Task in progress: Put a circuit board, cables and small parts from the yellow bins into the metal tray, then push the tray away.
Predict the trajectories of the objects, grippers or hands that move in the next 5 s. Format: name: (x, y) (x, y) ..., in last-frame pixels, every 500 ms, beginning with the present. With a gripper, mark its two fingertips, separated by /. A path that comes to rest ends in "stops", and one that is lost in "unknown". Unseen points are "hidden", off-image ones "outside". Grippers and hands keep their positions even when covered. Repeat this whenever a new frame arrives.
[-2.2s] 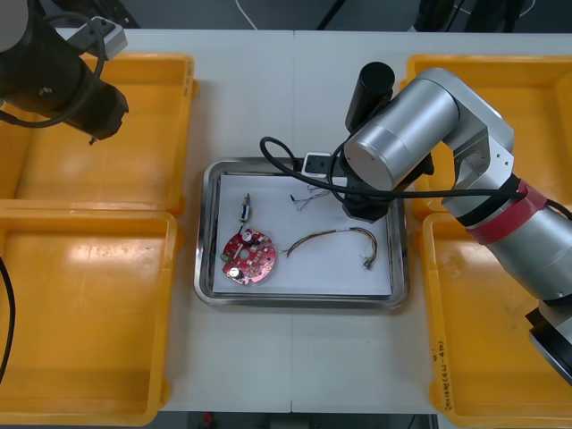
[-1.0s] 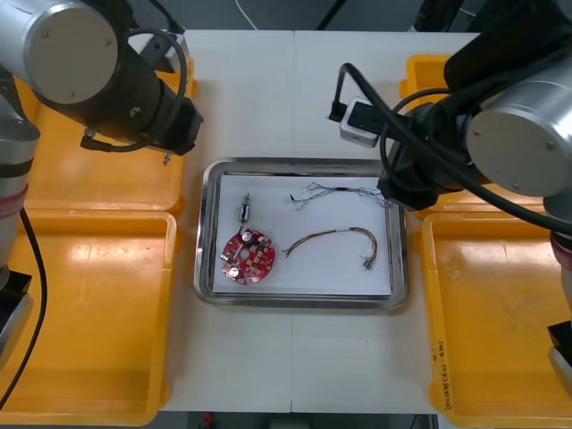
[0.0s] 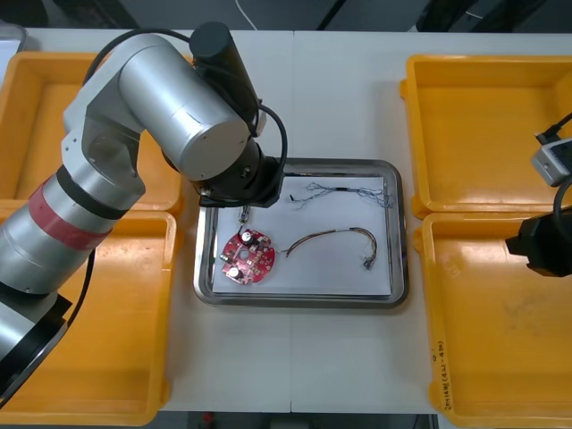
small metal solenoid with black wire: (246, 205) (265, 205) stops
robot's left gripper: (260, 198)/(250, 197) (280, 203)/(271, 202) (276, 206)/(267, 205) (283, 205)/(258, 202) (279, 204)/(251, 201) (243, 188)/(212, 187) (188, 148)/(157, 145) (127, 154)/(96, 155) (79, 180)/(46, 183) (61, 203)/(27, 206) (53, 216)/(19, 219)
robot's right gripper: (511, 246)/(544, 236) (550, 268)/outside (566, 268)/outside (567, 272)/outside (566, 272)/outside (567, 272)/outside (548, 262)/outside (471, 238)/(500, 231) (401, 254)/(425, 235) (370, 287)/(388, 261) (330, 296)/(345, 267)

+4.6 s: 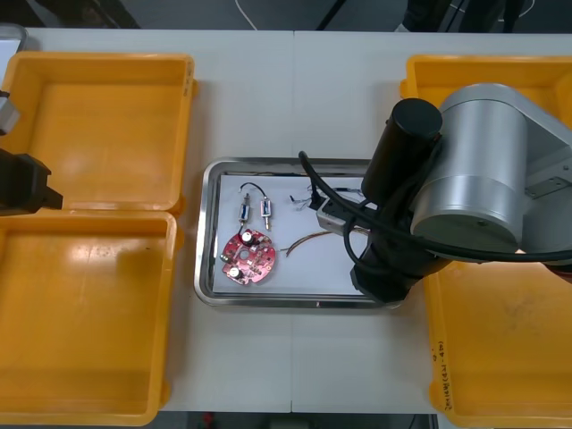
small metal solenoid with black wire: (265, 206) (265, 206) (265, 206) (265, 206) (265, 206) (265, 206) (265, 206) (269, 202) (269, 193) (261, 182) (260, 163)
metal tray lined with white paper: (301, 232) (301, 232) (301, 232) (301, 232) (301, 232) (301, 232) (301, 232) (303, 230) (302, 222) (297, 207) (297, 184)
round red circuit board: (248, 256) (248, 256) (248, 256) (248, 256) (248, 256) (248, 256) (248, 256) (250, 252) (248, 242) (244, 230) (247, 211)
thin blue-grey wire bundle: (341, 194) (341, 194) (341, 194) (341, 194) (341, 194) (341, 194) (341, 194) (344, 193) (344, 187) (336, 172) (333, 150)
multicoloured cable with connector: (337, 240) hidden hidden hidden (337, 240) (337, 240) (337, 240) (339, 239) (337, 232) (332, 216) (332, 192)
robot's left gripper: (58, 205)/(24, 209) (54, 218)/(19, 221) (49, 226)/(14, 230) stops
robot's right gripper: (367, 289)/(384, 262) (323, 299)/(335, 270) (302, 313)/(311, 282) (301, 314)/(305, 283) (305, 316)/(308, 285) (302, 318)/(305, 287) (302, 315)/(305, 285) (302, 306)/(303, 295) (300, 298)/(301, 289) (298, 278)/(298, 270) (305, 251)/(305, 243)

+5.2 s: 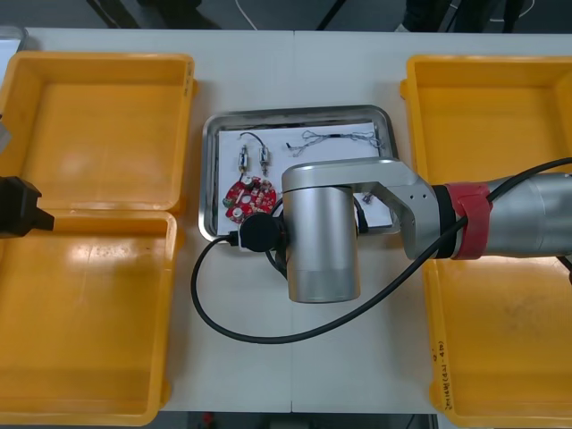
small metal solenoid with black wire: (263, 154) (268, 131) (267, 118) hidden hidden hidden hidden (273, 80) hidden hidden hidden
metal tray lined with white paper: (299, 173) (305, 149) (303, 134) (303, 123) (303, 113) (304, 105) (305, 101) stops
round red circuit board: (250, 200) (255, 177) (253, 163) (252, 150) (253, 139) (255, 130) (257, 125) (258, 122) hidden (258, 122) (258, 122)
thin blue-grey wire bundle: (334, 140) (339, 120) (336, 106) (337, 95) (338, 86) (340, 79) (341, 75) (341, 73) hidden hidden hidden
multicoloured cable with connector: (334, 181) (339, 157) hidden hidden hidden hidden hidden hidden (336, 108) hidden (336, 108)
robot's right gripper: (307, 239)/(306, 231) (311, 212)/(311, 205) (311, 194)/(311, 188) (310, 180)/(310, 174) (311, 168)/(311, 161) (309, 160)/(309, 154) (309, 155)/(309, 149) (308, 164)/(309, 137) (316, 160)/(319, 131) (322, 154)/(333, 122) (356, 144)/(380, 120)

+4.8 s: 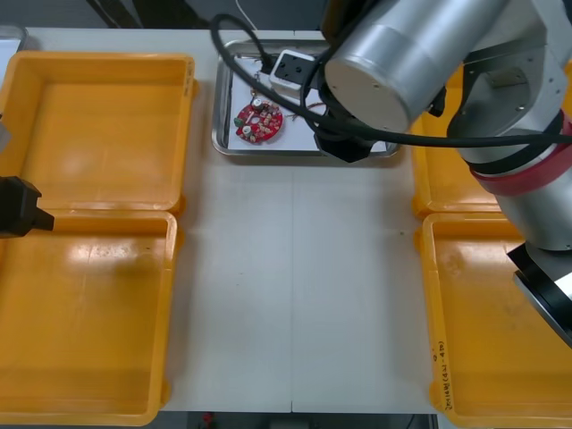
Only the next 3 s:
robot's right gripper: (335, 144)/(351, 113) (405, 138)/(432, 120) (499, 172)/(531, 162) (548, 211)/outside outside outside outside

